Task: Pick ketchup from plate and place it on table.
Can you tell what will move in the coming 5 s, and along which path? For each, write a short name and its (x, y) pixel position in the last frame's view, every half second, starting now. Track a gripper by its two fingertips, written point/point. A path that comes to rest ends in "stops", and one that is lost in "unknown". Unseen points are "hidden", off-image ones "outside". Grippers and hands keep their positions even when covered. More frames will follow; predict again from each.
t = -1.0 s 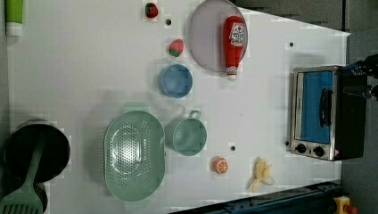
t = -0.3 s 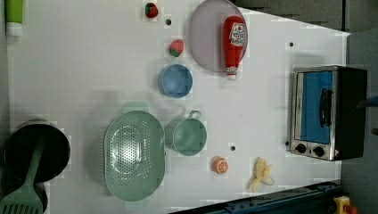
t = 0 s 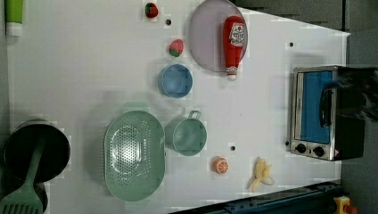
red ketchup bottle: (234, 45) (234, 45) (234, 45) (234, 45) (234, 45) (238, 45) (255, 44) (273, 42) (287, 46) (284, 74) (282, 101)
black robot gripper: (324, 86)/(336, 112) (267, 80)/(286, 98) (251, 65)/(269, 75) (238, 52)/(255, 60) (220, 50)/(239, 55) (220, 48)/(239, 52) (238, 46)/(257, 50) (256, 44)/(274, 47) (270, 46)/(288, 50) (268, 73)/(286, 76) (267, 100)/(284, 102)

